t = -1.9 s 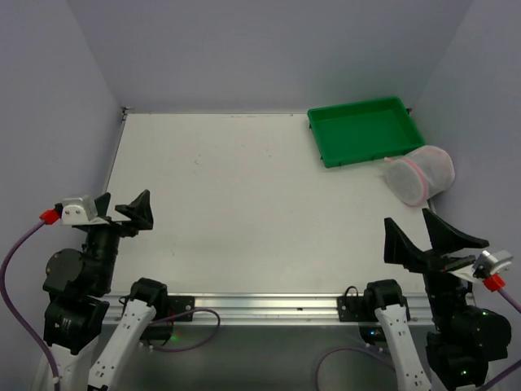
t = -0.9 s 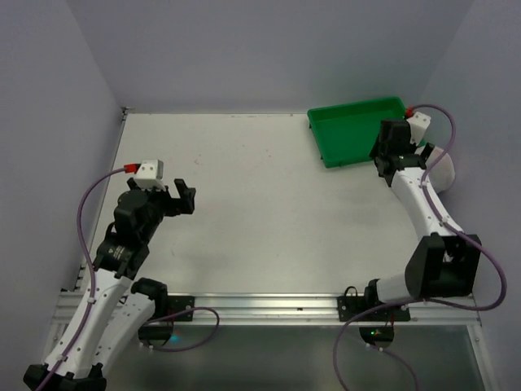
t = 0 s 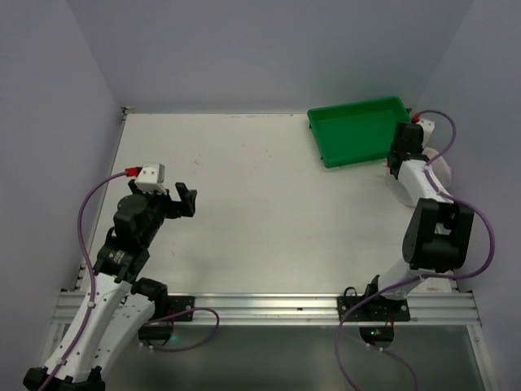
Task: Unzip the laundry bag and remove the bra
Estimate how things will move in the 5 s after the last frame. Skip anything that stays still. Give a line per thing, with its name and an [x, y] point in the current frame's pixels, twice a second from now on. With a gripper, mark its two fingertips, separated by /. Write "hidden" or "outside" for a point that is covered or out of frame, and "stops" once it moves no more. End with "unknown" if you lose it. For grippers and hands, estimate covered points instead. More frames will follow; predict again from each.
white mesh laundry bag with pink trim: [418, 178] [350, 194] [261, 220] [250, 215] [246, 214] [246, 215] [246, 209] stops
robot's left gripper: [166, 187]/[195, 190] [165, 187]/[194, 190] [172, 187]/[200, 191] [195, 190]/[219, 201] [206, 171]/[229, 179] [230, 178]/[250, 184] [225, 213]/[241, 214] [219, 215]/[238, 212] [212, 212]/[234, 209] [226, 216]/[226, 216] [233, 211]/[233, 211]
robot's right gripper: [404, 164]/[406, 165] [357, 171]/[357, 171] [264, 195]/[265, 195] [243, 189]/[255, 189] [266, 200]/[289, 201] [258, 227]/[277, 232] [262, 200]/[266, 200] [256, 190]/[258, 189] [252, 191]/[253, 190] [251, 192]/[253, 190] [255, 197]/[275, 184]

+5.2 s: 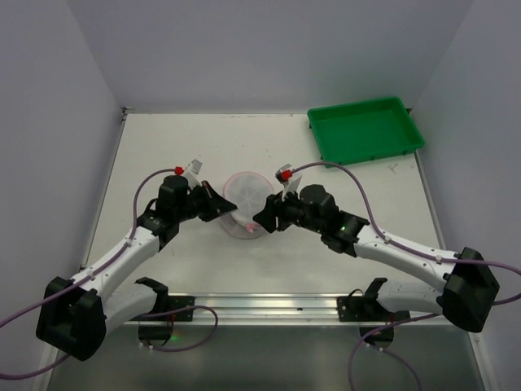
robot's right gripper: [254, 216]/[263, 210] [255, 225]/[260, 221] [252, 228]/[258, 225] [248, 225]/[255, 221] [250, 223]/[251, 222] [259, 223]/[259, 223] [268, 230]/[276, 225] [261, 227]/[271, 222] [249, 231]/[257, 226] [248, 225]/[252, 222] [260, 218]/[260, 218]

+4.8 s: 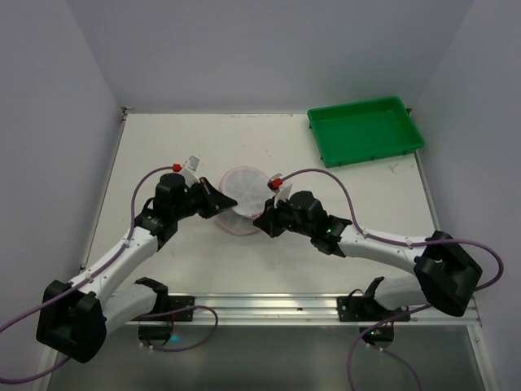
white mesh laundry bag with pink trim: [244, 200] [256, 202] [255, 205] stops
robot's left gripper: [235, 202]/[235, 202] [244, 198]/[244, 198] [225, 201]/[242, 192] [232, 205]/[241, 197] [242, 206]/[243, 205] [242, 202]/[242, 202] [241, 198]/[241, 198] [242, 199]/[242, 199] [241, 202]/[241, 202] stops
robot's right gripper: [254, 221]/[254, 221] [266, 219]/[266, 219] [253, 218]/[253, 218] [244, 219]/[244, 219] [242, 220]/[242, 220] [243, 230]/[254, 223] [253, 224]/[257, 222] [244, 224]/[250, 223] [244, 220]/[249, 219] stops

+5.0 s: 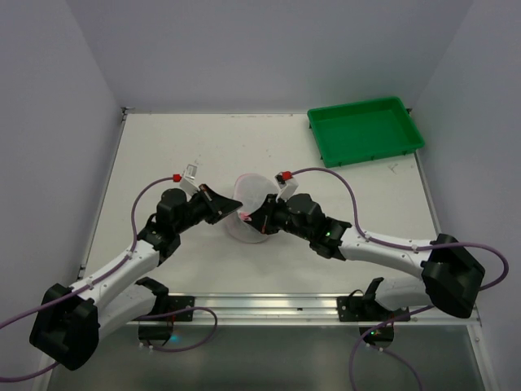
white mesh laundry bag with pink trim: [252, 208] [261, 201] [261, 200] [260, 204] [260, 205] [262, 202] [254, 199] [250, 201] [248, 202] [249, 200] [252, 198]
robot's left gripper: [241, 203]/[241, 203] [240, 196]/[240, 196] [232, 179]/[250, 172] [215, 201]/[232, 191] [238, 203]/[238, 203] [242, 197]/[242, 197] [227, 170]/[247, 164] [211, 203]/[229, 194] [225, 199]/[225, 199] [229, 194]/[229, 194] [221, 173]/[242, 166]
robot's right gripper: [246, 218]/[246, 218] [285, 218]/[285, 218] [258, 220]/[258, 220] [233, 218]/[233, 218] [234, 218]/[234, 218] [287, 217]/[287, 217] [256, 222]/[256, 222] [225, 214]/[225, 214] [227, 217]/[227, 217] [267, 219]/[267, 219] [235, 213]/[235, 213]

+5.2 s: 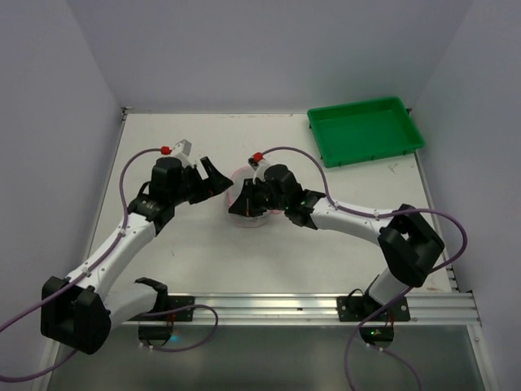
white mesh laundry bag with pink trim: [254, 196] [252, 197] [251, 199] [250, 204] [248, 202] [247, 203] [251, 204] [253, 212] [249, 230] stops
robot's left gripper: [212, 189]/[231, 182] [229, 197]/[229, 197] [234, 203]/[234, 203] [218, 211]/[235, 206] [207, 207]/[223, 202] [201, 206]/[218, 201] [198, 204]/[216, 199] [200, 205]/[217, 200] [207, 206]/[224, 202] [214, 204]/[228, 201] [219, 207]/[231, 204]
robot's right gripper: [230, 210]/[230, 210] [230, 214]/[230, 214] [277, 212]/[277, 212] [273, 206]/[288, 203] [265, 185]/[285, 181] [259, 188]/[268, 184] [267, 178]/[267, 178] [262, 213]/[262, 211] [266, 271]/[266, 255] [237, 226]/[251, 204] [245, 210]/[262, 191]

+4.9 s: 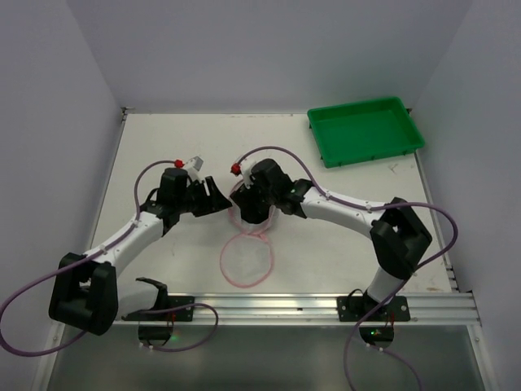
white mesh laundry bag with pink trim: [249, 232] [250, 232] [248, 236] [241, 238] [240, 238] [240, 238] [240, 237] [239, 234] [242, 235] [247, 237] [247, 235]
black bra: [254, 206] [256, 206] [255, 209] [259, 175] [331, 118] [376, 119] [364, 129] stops
robot's left gripper: [218, 207]/[230, 203] [227, 208]/[236, 205] [231, 207]/[231, 207] [230, 208]/[230, 208] [230, 209]/[230, 209] [229, 209]/[229, 209] [230, 207]/[230, 207] [231, 203]/[231, 203] [229, 203]/[229, 203] [228, 208]/[228, 208] [228, 208]/[228, 208]
robot's right gripper: [243, 210]/[260, 191] [249, 209]/[259, 198] [253, 207]/[254, 207] [257, 182]/[257, 182] [357, 100]/[357, 100] [382, 112]/[385, 114] [374, 112]/[393, 130] [264, 159]/[286, 151] [233, 217]/[245, 208] [242, 217]/[262, 206] [251, 204]/[270, 196]

